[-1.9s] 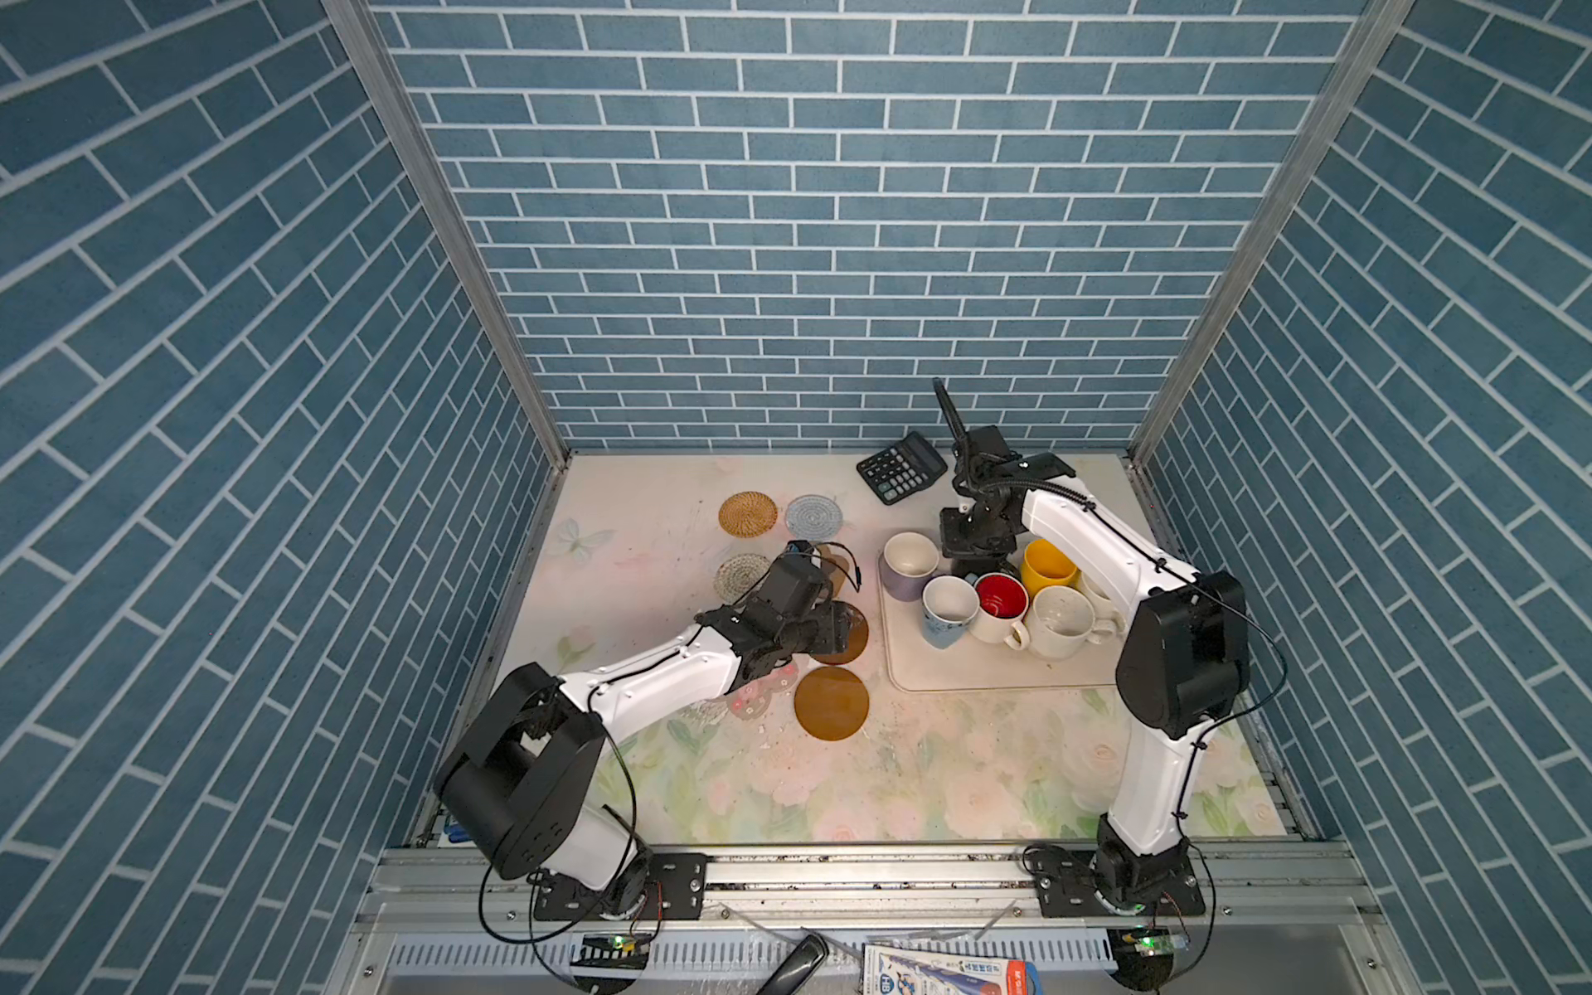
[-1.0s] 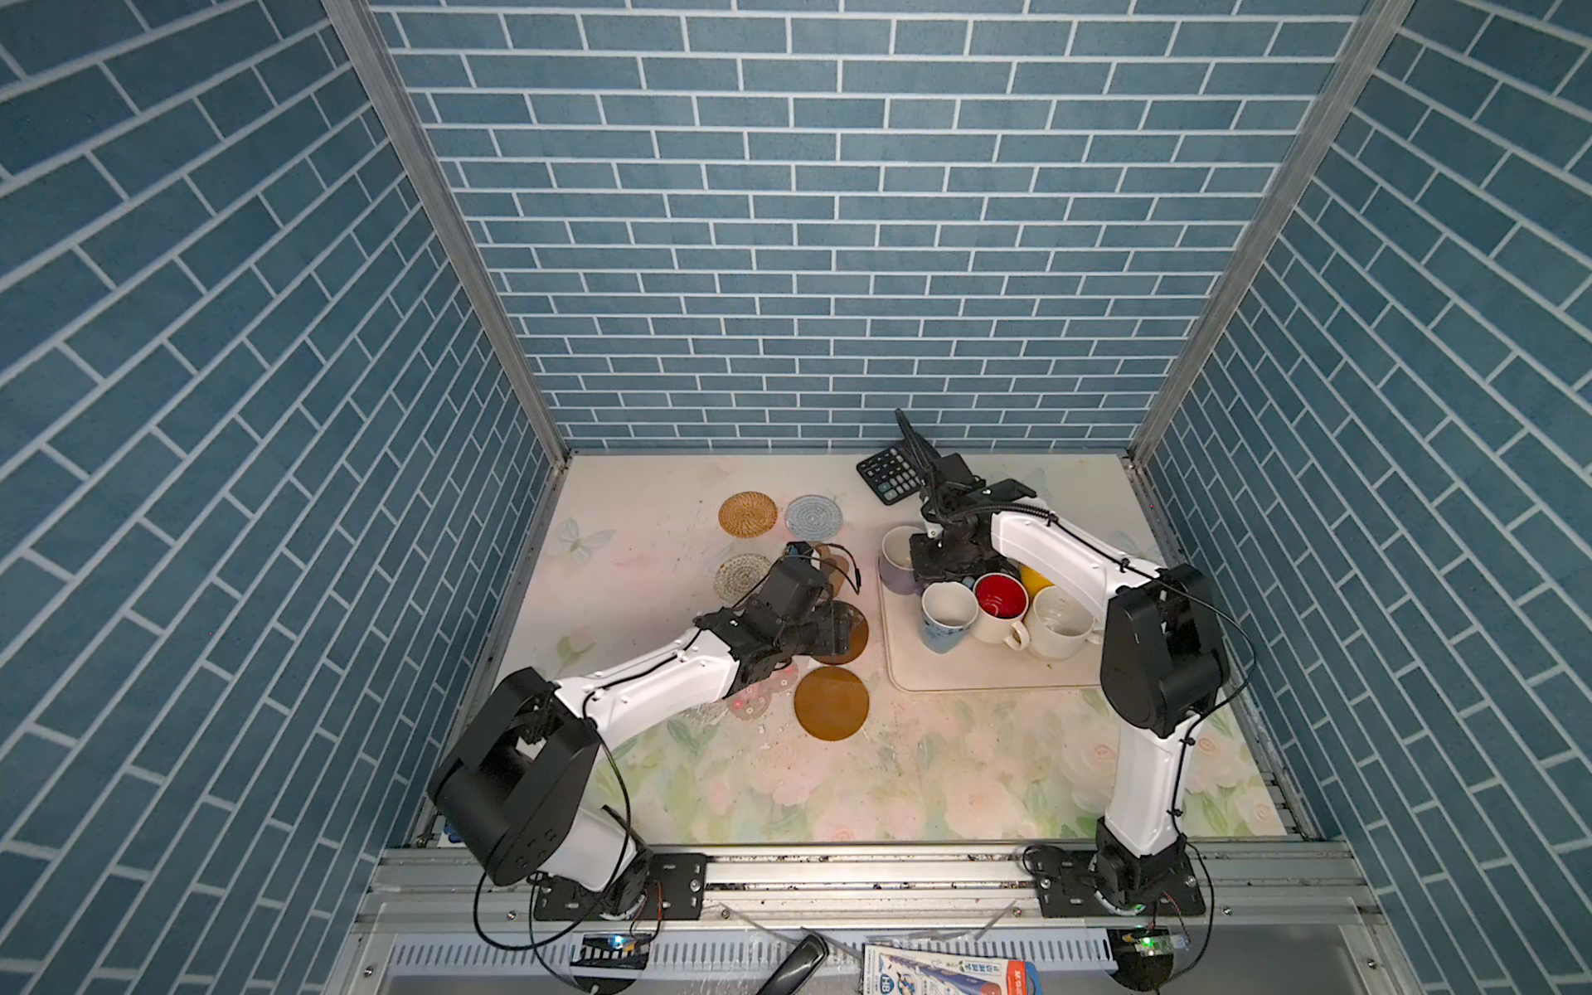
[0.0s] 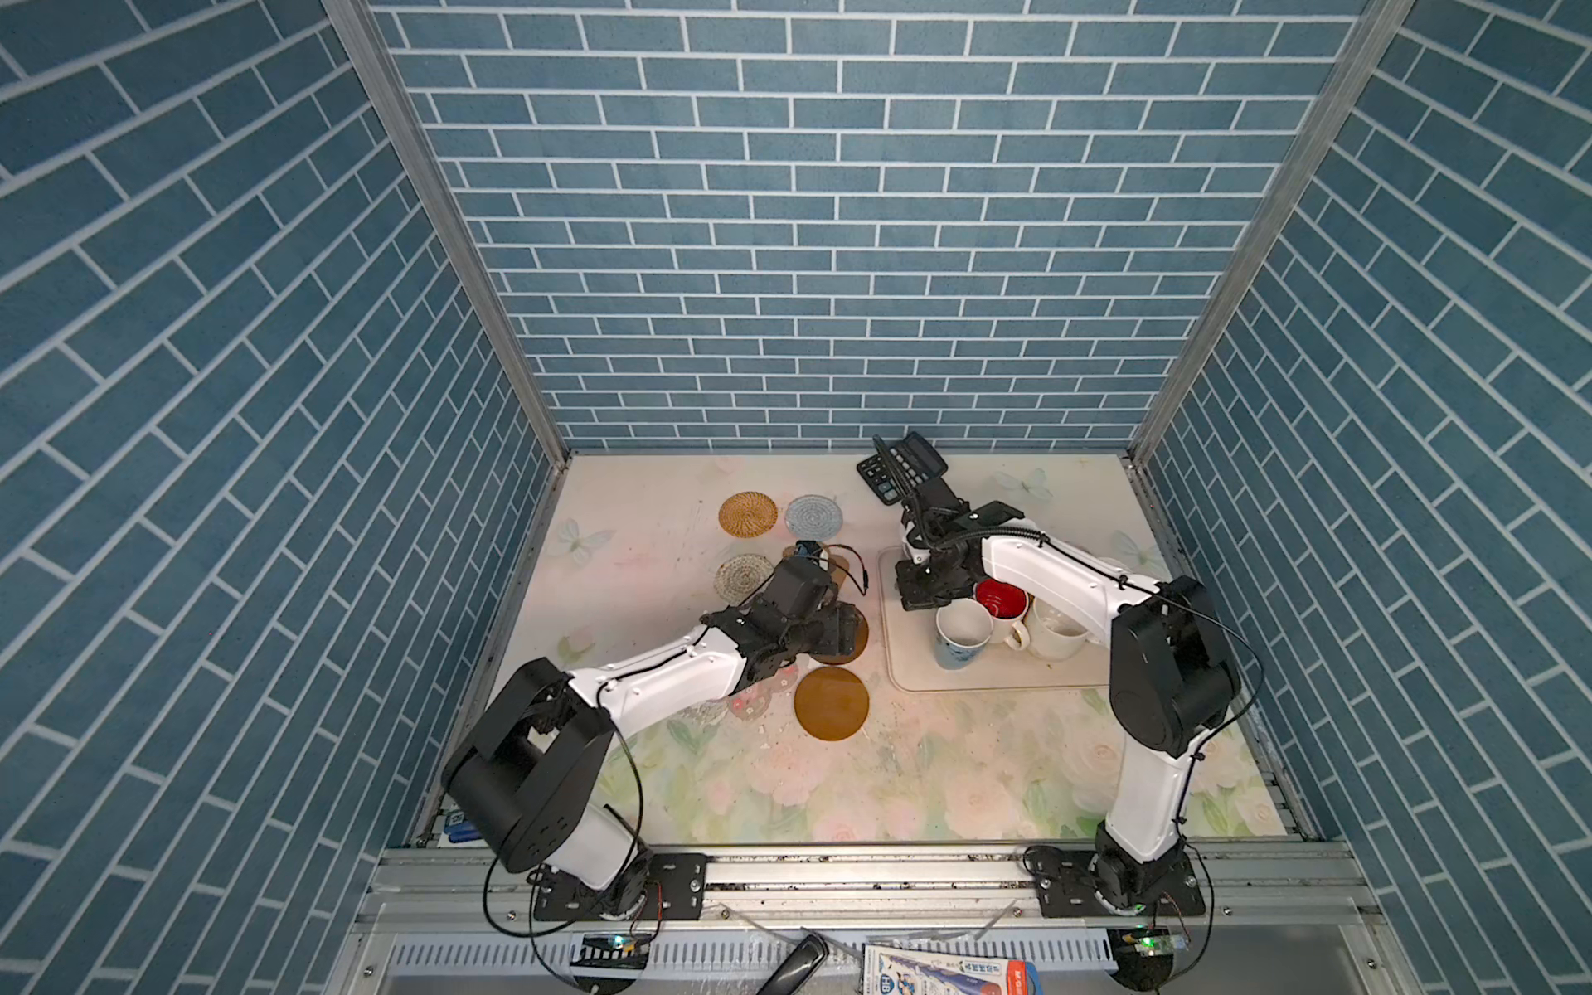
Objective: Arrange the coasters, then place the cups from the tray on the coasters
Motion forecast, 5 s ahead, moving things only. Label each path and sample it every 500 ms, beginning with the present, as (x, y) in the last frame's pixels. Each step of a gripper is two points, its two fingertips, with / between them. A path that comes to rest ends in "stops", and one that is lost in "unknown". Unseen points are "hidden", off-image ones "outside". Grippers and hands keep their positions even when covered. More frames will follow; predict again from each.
robot's left gripper: (810, 617)/(858, 621) (857, 578)/(901, 592) (876, 577)/(912, 594) (887, 572)/(915, 586) (898, 573)/(905, 576) (893, 573)/(901, 576) (864, 535)/(873, 539) (788, 511)/(797, 512) (743, 512)/(751, 512) (732, 509)/(740, 508) (737, 522)/(745, 521)
robot's right gripper: (910, 601)/(912, 601) (934, 558)/(945, 558) (972, 556)/(1012, 554) (977, 567)/(1017, 565) (977, 565)/(1018, 563) (984, 565)/(1025, 563) (993, 575)/(1034, 575) (970, 571)/(1010, 572) (942, 540)/(980, 541) stops

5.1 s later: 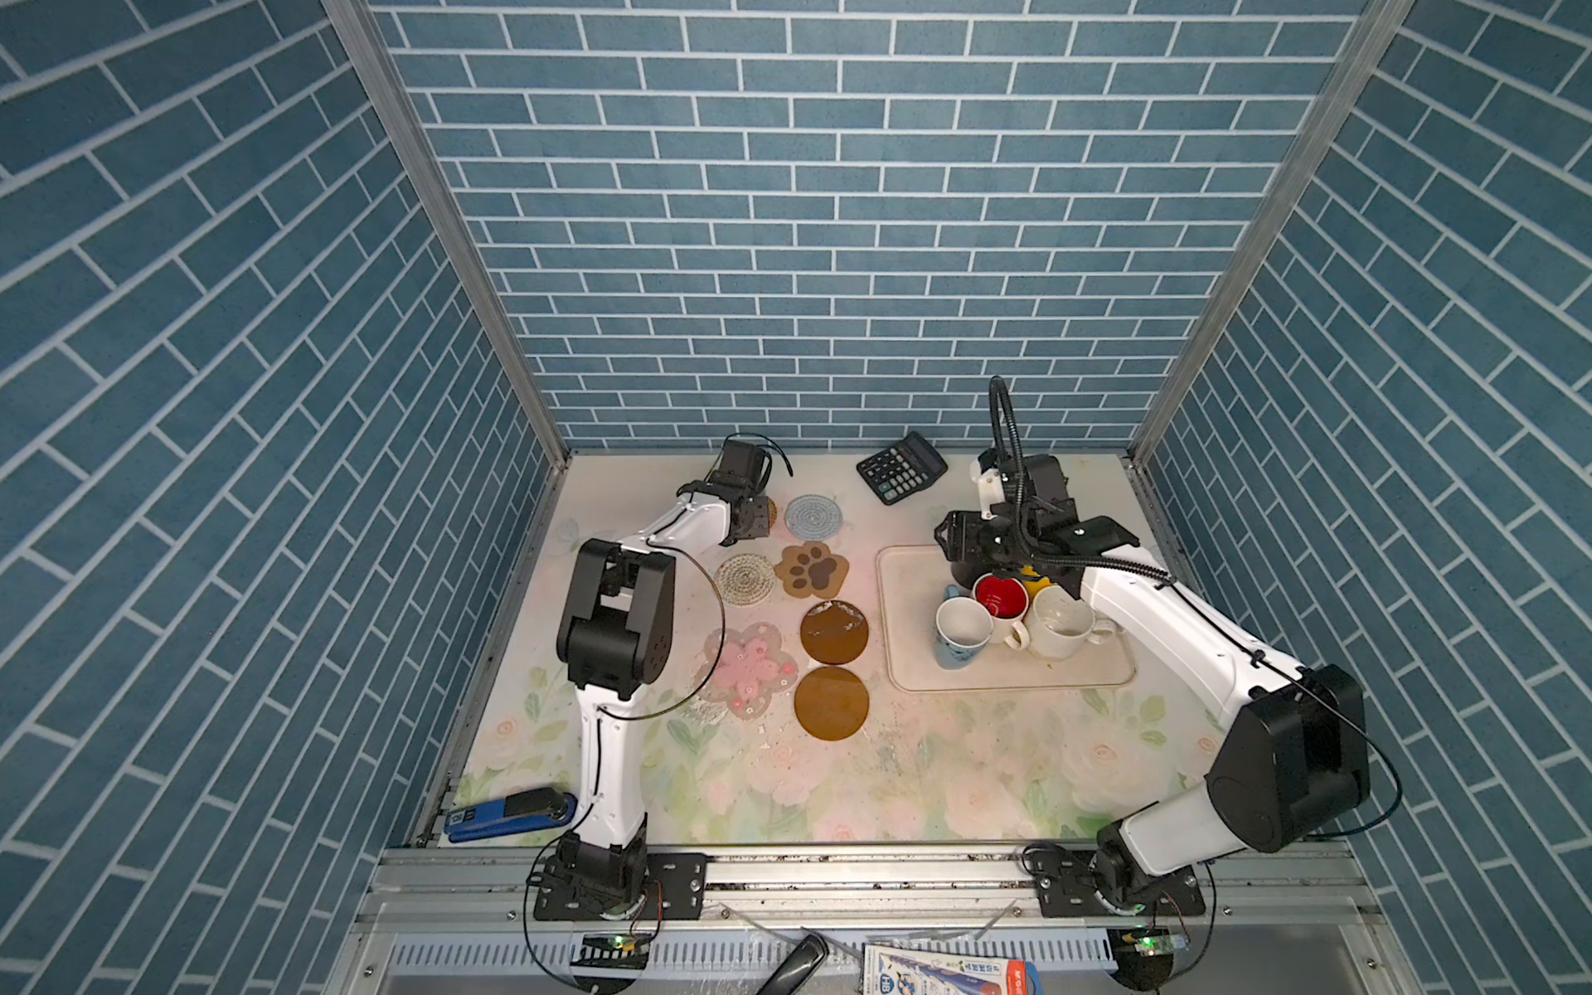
robot's left gripper: (737, 521)/(745, 521) (738, 517)/(745, 516) (742, 518)/(750, 517) (727, 522)/(763, 519) (705, 497)/(759, 491) (748, 498)/(806, 497) (768, 522)/(826, 522) (775, 531)/(832, 531) (782, 538)/(840, 538) stops
robot's right gripper: (937, 533)/(974, 534) (938, 532)/(975, 533) (940, 532)/(977, 533) (957, 517)/(998, 521) (1022, 495)/(1023, 495) (1020, 542)/(1022, 542) (1013, 557)/(1014, 557) (982, 567)/(983, 568) (1000, 601)/(1002, 601) (990, 623)/(992, 623) (980, 630)/(982, 630)

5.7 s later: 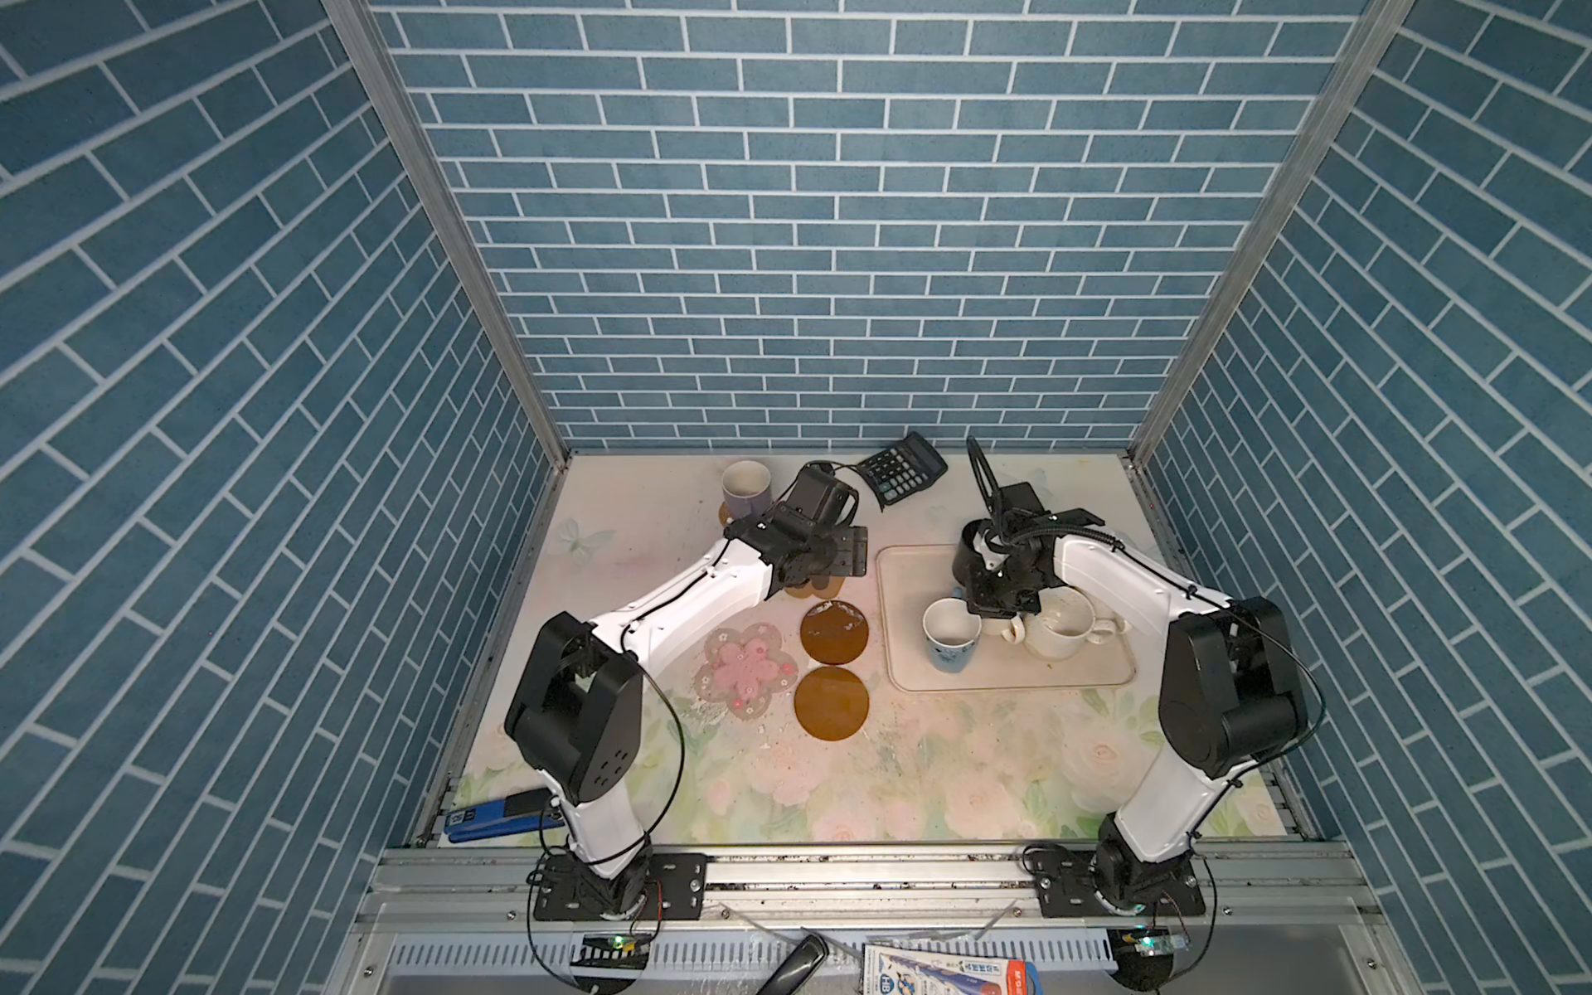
robot's left gripper: (813, 546)/(863, 549) (868, 559)/(891, 562) (866, 570)/(889, 574) (845, 581)/(868, 584) (830, 603)/(852, 605) (832, 604)/(855, 606) (868, 597)/(890, 600) (908, 584)/(929, 587) (914, 601)/(933, 605) (902, 620)/(921, 623) (890, 631)/(910, 633)
robot's right gripper: (974, 613)/(976, 613) (971, 604)/(972, 604) (960, 589)/(961, 589) (940, 585)/(941, 585) (921, 588)/(922, 588) (922, 583)/(923, 583) (998, 599)/(999, 599) (994, 658)/(995, 659) (980, 648)/(981, 648) (971, 640)/(972, 640) (958, 614)/(959, 615)

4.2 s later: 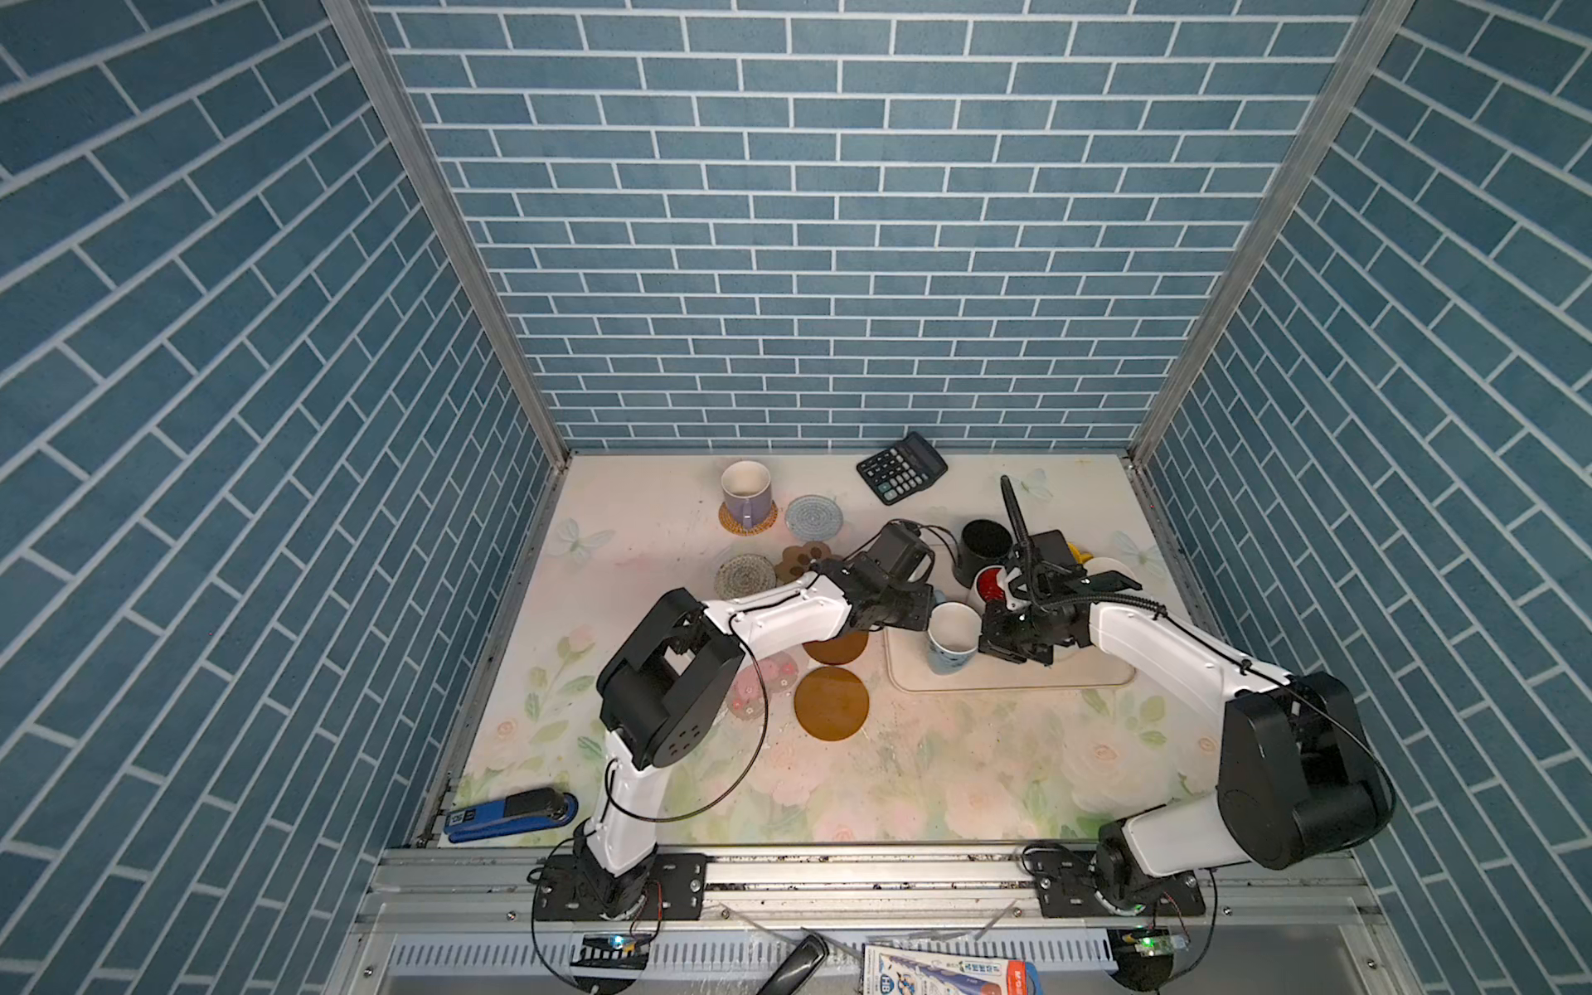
robot's left gripper: (913, 606)/(932, 609) (897, 622)/(917, 625) (888, 626)/(909, 629) (860, 585)/(891, 585) (865, 598)/(896, 601) (869, 622)/(901, 628) (862, 612)/(894, 624) (880, 627)/(905, 649) (898, 634)/(920, 658) (905, 653)/(919, 668) (907, 650)/(913, 656)
robot's right gripper: (978, 648)/(979, 649) (966, 630)/(967, 630) (957, 599)/(959, 600) (972, 579)/(974, 579) (978, 575)/(1014, 580) (987, 588)/(1026, 593) (990, 586)/(1032, 591) (995, 599)/(1037, 601) (1003, 593)/(1047, 593) stops

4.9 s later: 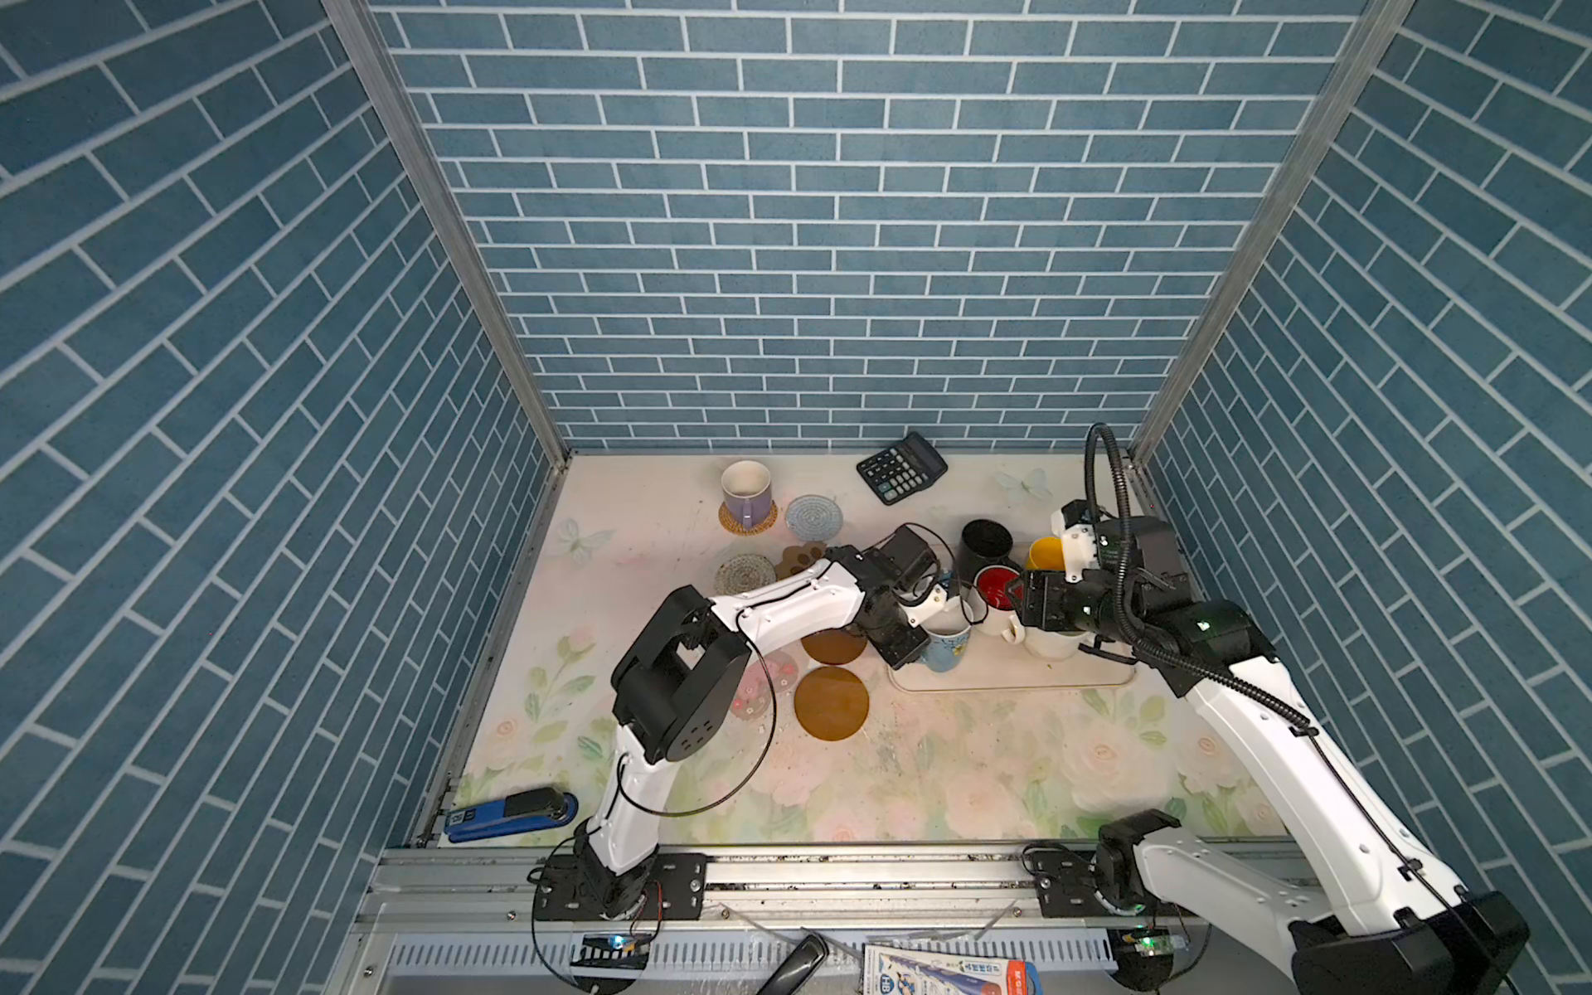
light blue mug: (943, 637) (889, 583) hidden hidden hidden hidden hidden hidden hidden hidden hidden
robot's left gripper: (910, 652)/(916, 659) (876, 618)/(883, 624) (770, 566)/(779, 568) (735, 558)/(744, 558) (738, 567)/(747, 567) (740, 573)/(749, 573) (735, 574)/(744, 573) (732, 599)/(741, 598) (735, 596)/(743, 595) (720, 596)/(757, 591) (740, 557)/(797, 560)
robot's right gripper: (1008, 587)/(1052, 588) (1009, 586)/(1054, 588) (980, 577)/(1021, 581) (962, 578)/(1001, 583) (962, 577)/(1001, 582) (962, 576)/(1001, 581) (962, 575)/(1002, 580) (962, 575)/(1002, 580) (962, 575)/(1002, 580) (962, 574)/(1002, 580) (973, 580)/(1015, 585)

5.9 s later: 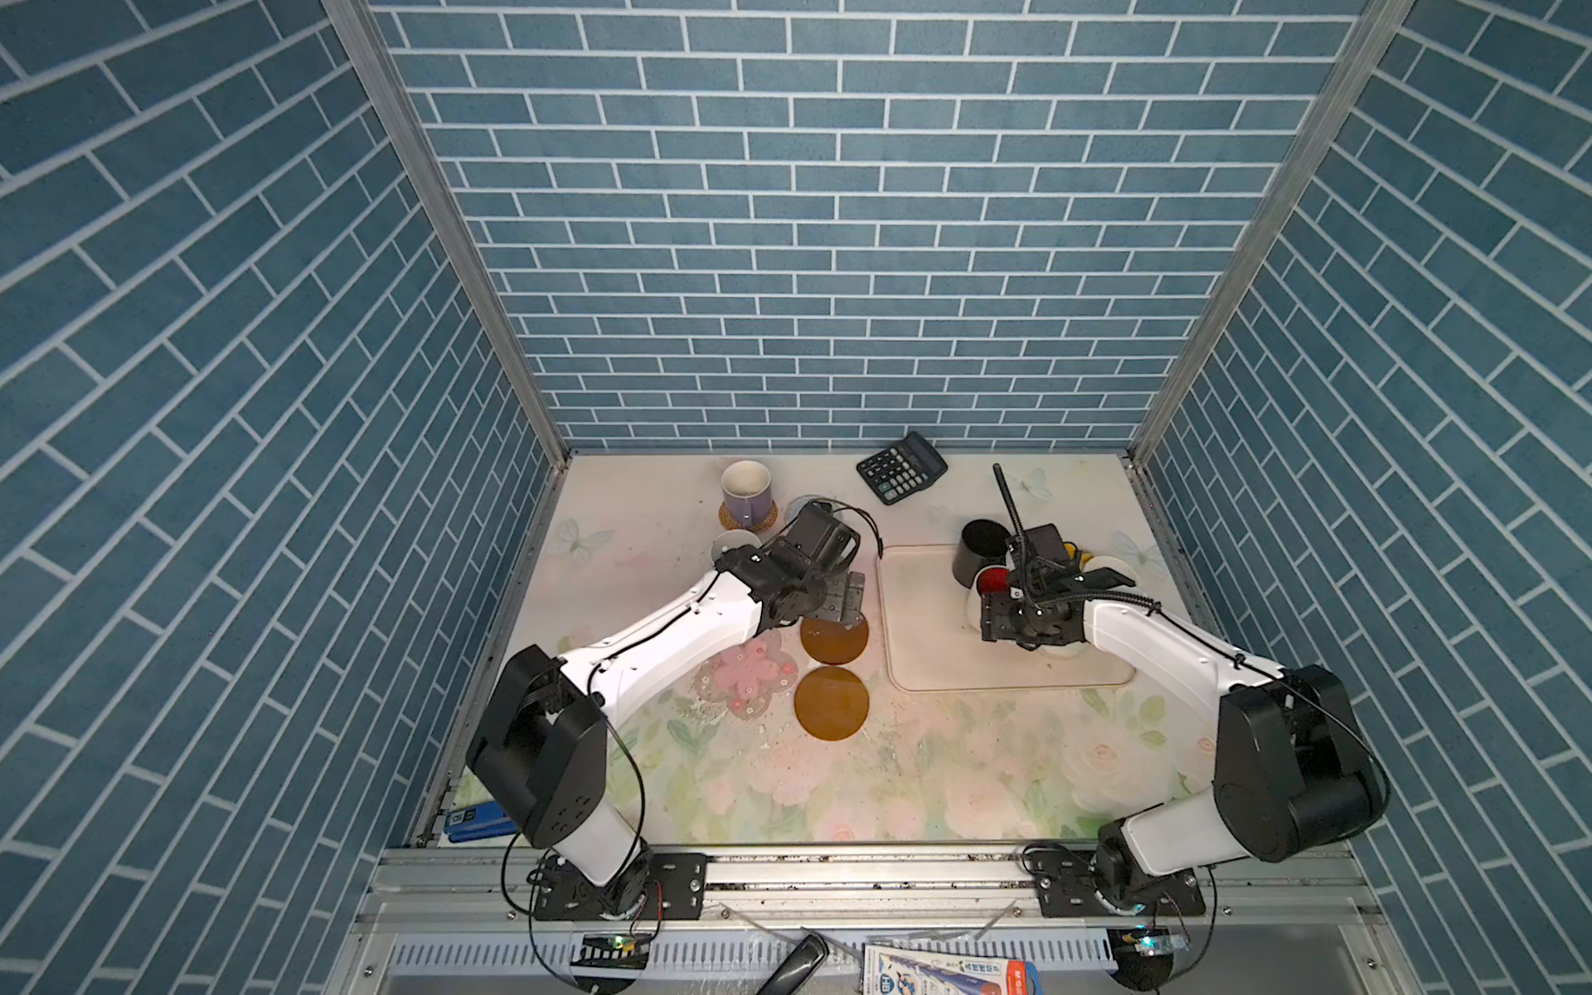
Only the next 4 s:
robot's left gripper: (793, 585)/(854, 596) (794, 589)/(852, 599) (842, 587)/(896, 605) (925, 605)/(980, 626) (953, 616)/(998, 632) (955, 619)/(972, 625) (953, 623)/(963, 626) (917, 628)/(926, 631) (836, 636)/(845, 638)
robot's right gripper: (984, 624)/(1029, 627) (951, 632)/(994, 632) (959, 619)/(1002, 621) (1040, 585)/(1083, 604) (1069, 592)/(1110, 617) (1067, 592)/(1107, 617) (1064, 591)/(1103, 616) (1056, 593)/(1095, 617) (1001, 602)/(1041, 619)

